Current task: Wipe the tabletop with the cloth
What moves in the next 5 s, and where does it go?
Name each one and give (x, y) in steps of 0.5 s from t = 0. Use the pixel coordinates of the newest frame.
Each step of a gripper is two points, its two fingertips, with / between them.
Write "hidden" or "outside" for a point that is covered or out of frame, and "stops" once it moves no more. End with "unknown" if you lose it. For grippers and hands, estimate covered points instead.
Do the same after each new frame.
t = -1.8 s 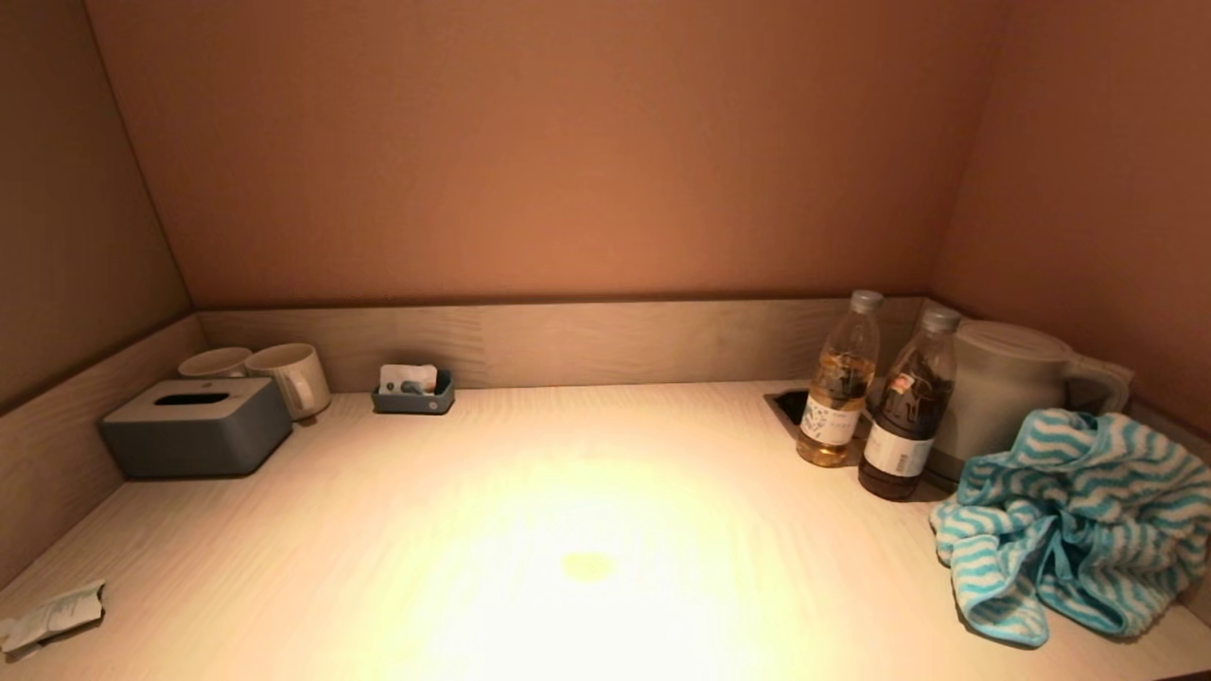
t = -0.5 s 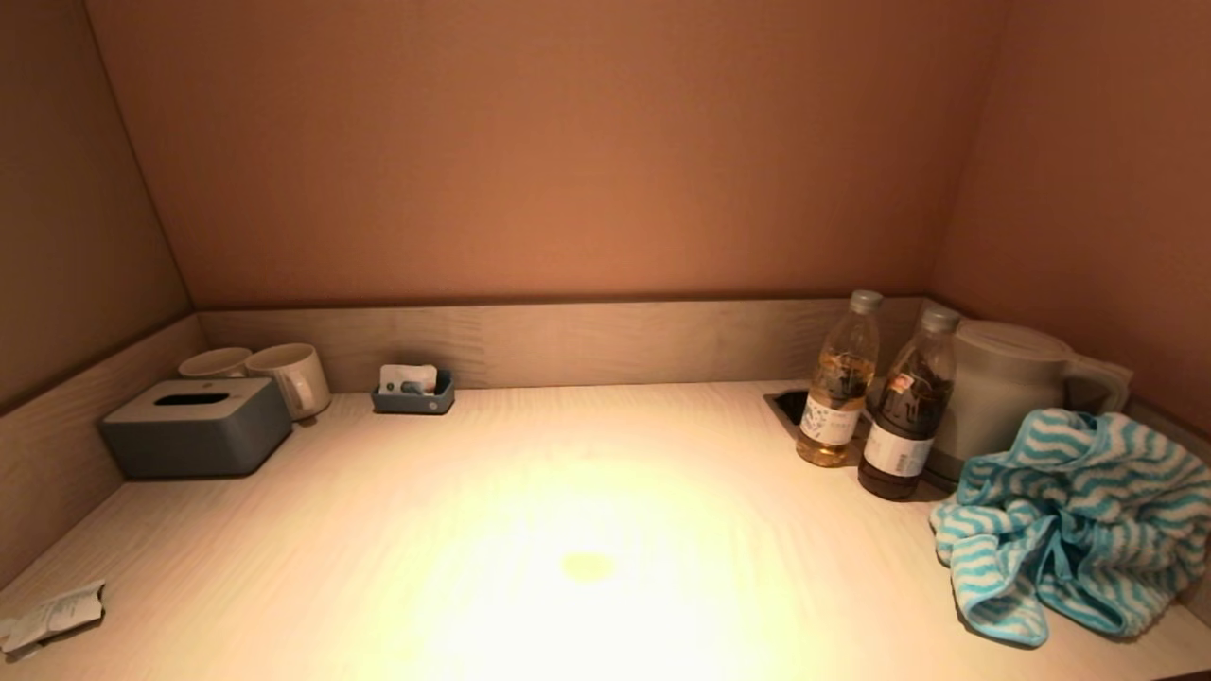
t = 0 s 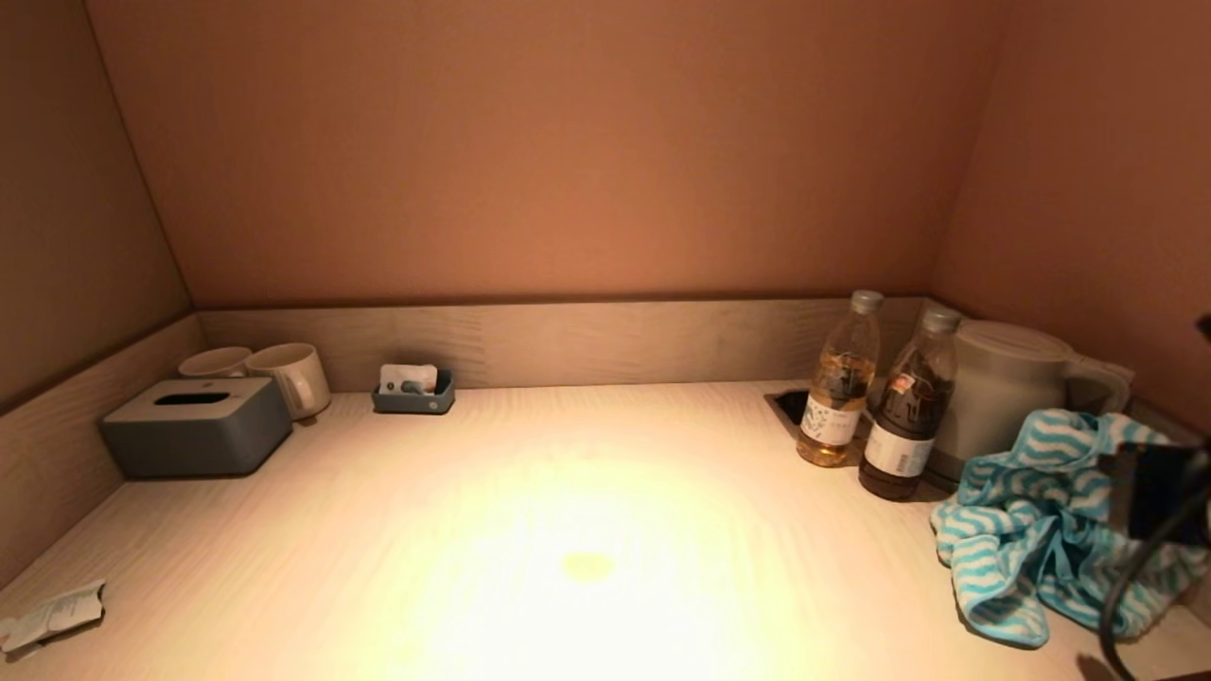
blue and white striped cloth: (1073, 524) (1073, 524) (1073, 525) (1073, 526) (1073, 528) (1076, 530) (1078, 532) (1071, 529) (1027, 509) (935, 504) (799, 501)
robot's right gripper: (1091, 453)/(1092, 453) (1034, 439)/(1034, 439) (1040, 463)/(1045, 464) (1012, 487)/(1094, 503) (973, 504)/(1075, 525) (957, 509)/(1061, 533) (960, 527)/(1032, 544) (1021, 515)/(1024, 516) (971, 430)/(974, 430) (866, 362)/(869, 362) (710, 334)/(713, 334)

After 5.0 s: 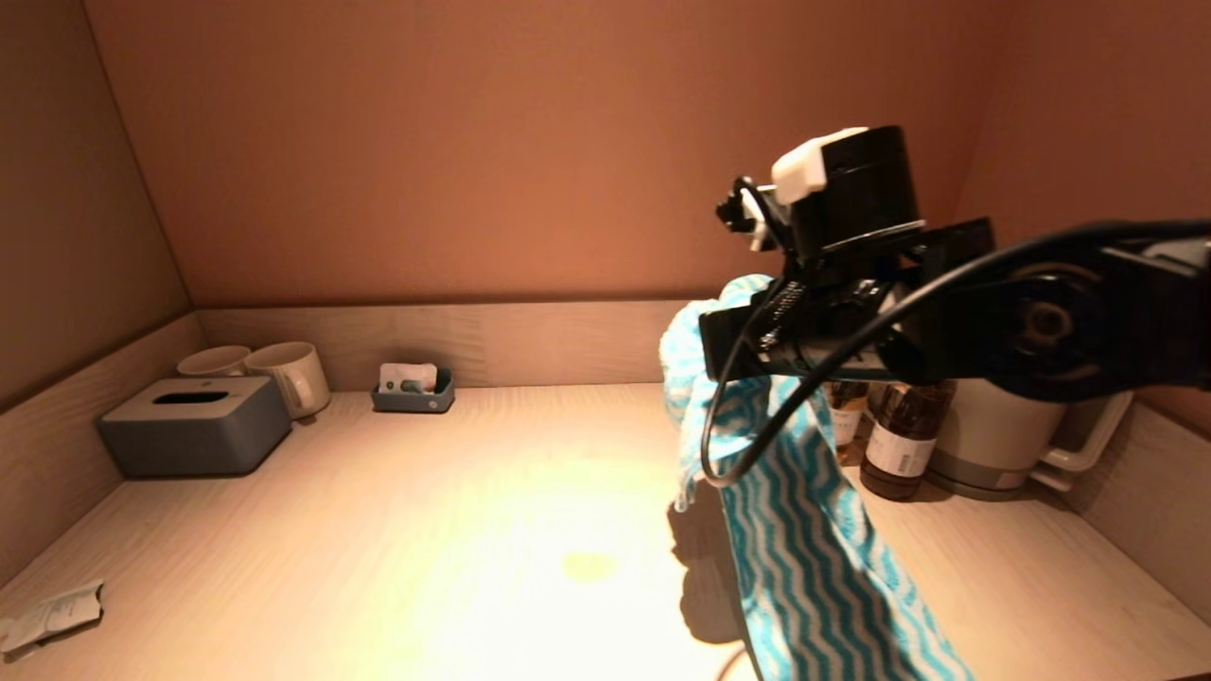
blue and white striped cloth: (799, 501) (696, 553) (696, 590) (699, 600) (707, 606) (702, 608) (690, 604) (698, 596) (686, 605) (661, 606) (657, 584)
robot's right gripper: (710, 334)/(713, 334) (585, 422)/(587, 422) (560, 511)/(562, 510) (572, 545)/(574, 543) (608, 533)/(610, 532) (584, 568)/(586, 566) (548, 518)/(550, 517) (620, 498)/(622, 497) (614, 564)/(616, 563) (544, 542)/(546, 541) (593, 486)/(595, 485)

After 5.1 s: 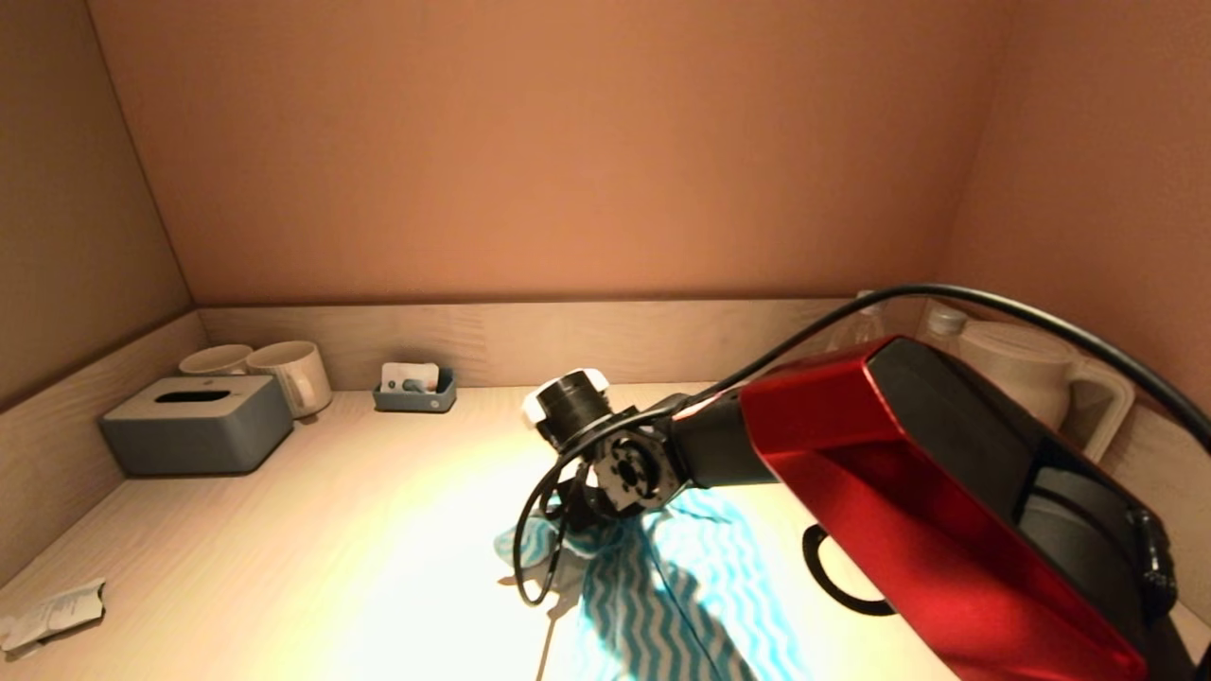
blue and white striped cloth: (658, 581) (708, 602) (658, 611) (674, 565) (737, 530) (760, 498) (797, 453) (921, 388) (1037, 345) (1054, 417) (1045, 474)
robot's right gripper: (610, 484)/(612, 483) (664, 541)/(666, 540) (580, 536)/(582, 535) (627, 436)/(629, 435) (721, 361)/(723, 361) (747, 301)/(749, 301) (786, 230)/(788, 230) (926, 128)/(930, 128) (1092, 82)/(1096, 81) (1084, 219)/(1088, 218) (1092, 348)/(1096, 348)

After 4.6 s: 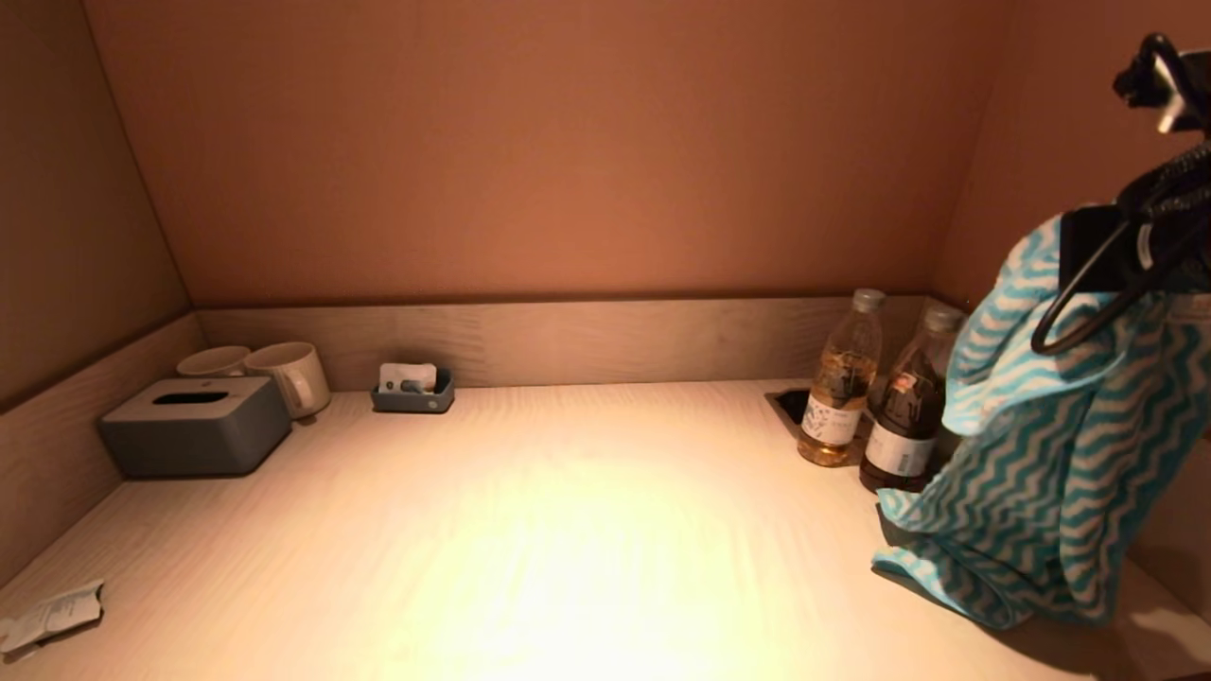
blue and white striped cloth: (1054, 435) (1042, 484) (1031, 533) (1025, 548) stops
robot's right gripper: (1086, 249)/(1090, 248) (1087, 368)/(1090, 368) (1042, 426)/(1045, 426) (1022, 476)/(1024, 476) (995, 465)/(1048, 469) (1008, 395)/(1119, 399) (1101, 278)/outside outside outside outside outside

